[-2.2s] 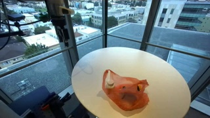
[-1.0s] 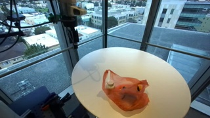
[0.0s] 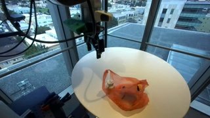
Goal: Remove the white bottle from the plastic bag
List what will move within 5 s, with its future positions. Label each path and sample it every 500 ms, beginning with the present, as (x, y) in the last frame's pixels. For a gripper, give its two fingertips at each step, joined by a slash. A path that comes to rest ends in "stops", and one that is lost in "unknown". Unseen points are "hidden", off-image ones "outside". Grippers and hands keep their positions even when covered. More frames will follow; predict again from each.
gripper: (98, 58)/(90, 51) (98, 59)/(90, 52) (104, 64)/(96, 56) (113, 75)/(105, 65) (120, 87)/(111, 74) (118, 93)/(110, 80) (116, 92)/(108, 81) (114, 87)/(105, 77) (114, 85)/(106, 77) (116, 85)/(108, 78) (115, 85)/(110, 81)

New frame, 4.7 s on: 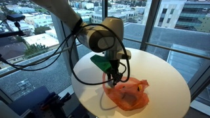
white bottle: (111, 86) (111, 85) (112, 81) (112, 74) (107, 60) (99, 52) (94, 58) (94, 65) (94, 69) stops
gripper: (115, 85)/(109, 80) (114, 85)/(110, 81) (116, 80)/(112, 77) (117, 71)/(113, 68) (111, 55)/(107, 53) (102, 47)/(98, 46) (96, 55)/(93, 53) (97, 62)/(93, 61) (97, 67)/(93, 65) (100, 63)/(92, 59) (95, 60)/(87, 55)

